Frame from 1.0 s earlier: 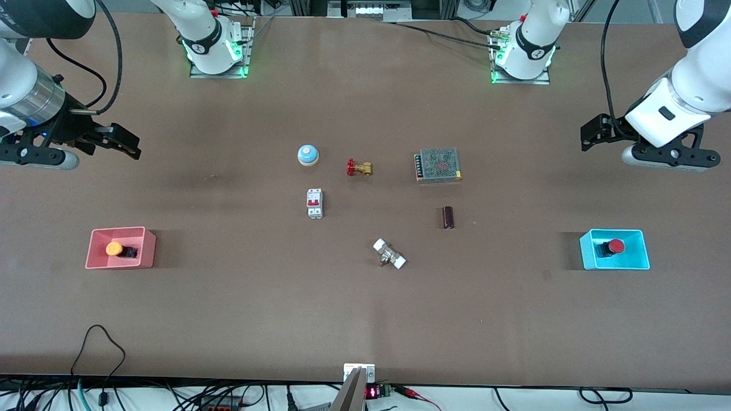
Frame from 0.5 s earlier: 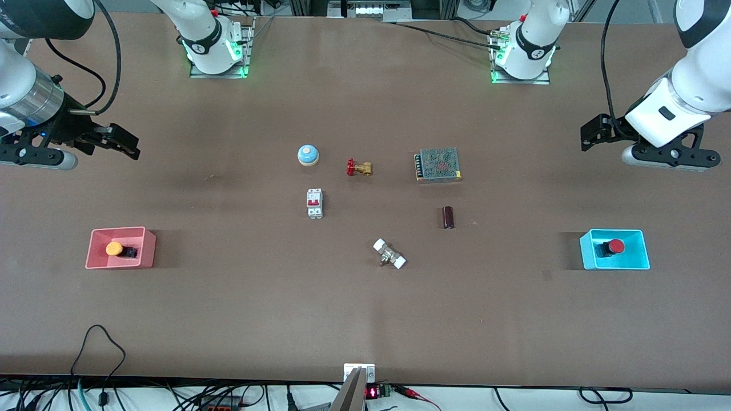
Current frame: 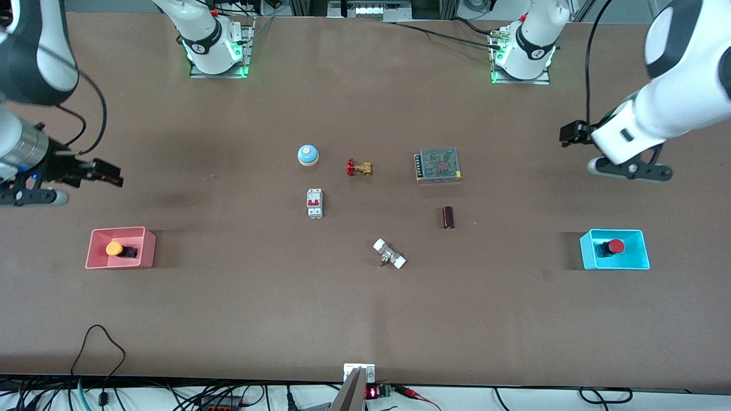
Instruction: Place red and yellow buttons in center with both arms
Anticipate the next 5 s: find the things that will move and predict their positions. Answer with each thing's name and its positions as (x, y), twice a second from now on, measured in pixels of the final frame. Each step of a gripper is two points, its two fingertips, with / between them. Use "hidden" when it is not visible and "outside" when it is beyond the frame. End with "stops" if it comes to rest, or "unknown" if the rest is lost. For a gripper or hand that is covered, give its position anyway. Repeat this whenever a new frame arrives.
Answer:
yellow push button: (120, 250) (120, 250) (120, 250) (120, 250) (120, 250) (120, 250) (120, 250) (116, 246) (108, 239) (157, 224) (221, 208)
red push button: (613, 248) (613, 248) (613, 248) (613, 248) (613, 248) (613, 248) (613, 248) (620, 245) (631, 240) (584, 229) (520, 216)
robot's left gripper: (565, 143)/(606, 149) (537, 181)/(576, 184) (588, 207)/(629, 204) (607, 246)/(644, 244) (609, 255)/(641, 255) (599, 250)/(628, 250) (600, 250)/(620, 249) (604, 251)/(616, 251) (623, 248)/(636, 249) (579, 220)/(592, 223) (509, 216)/(521, 217)
robot's right gripper: (80, 185)/(119, 184) (78, 234)/(113, 230) (86, 249)/(121, 244) (95, 254)/(128, 249) (98, 254)/(132, 249) (103, 255)/(131, 250) (109, 255)/(128, 252) (112, 255)/(126, 252) (105, 247)/(118, 244) (149, 211)/(164, 209) (224, 208)/(236, 207)

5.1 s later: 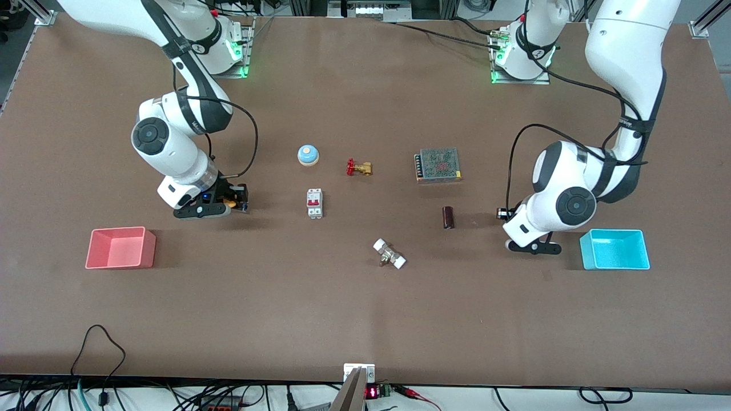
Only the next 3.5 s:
robot's left gripper: (505, 217)/(517, 218) (501, 216)/(514, 217) (500, 216)/(531, 218) (528, 205)/(566, 207) (559, 177)/(605, 183) (564, 170)/(610, 176) (591, 150)/(637, 153) (589, 146)/(636, 149)
robot's right gripper: (229, 206)/(241, 205) (234, 204)/(245, 202) (236, 204)/(248, 202) (223, 209)/(252, 205) (148, 205)/(184, 208) (57, 158)/(100, 163) (65, 147)/(109, 151) (69, 148)/(112, 151)

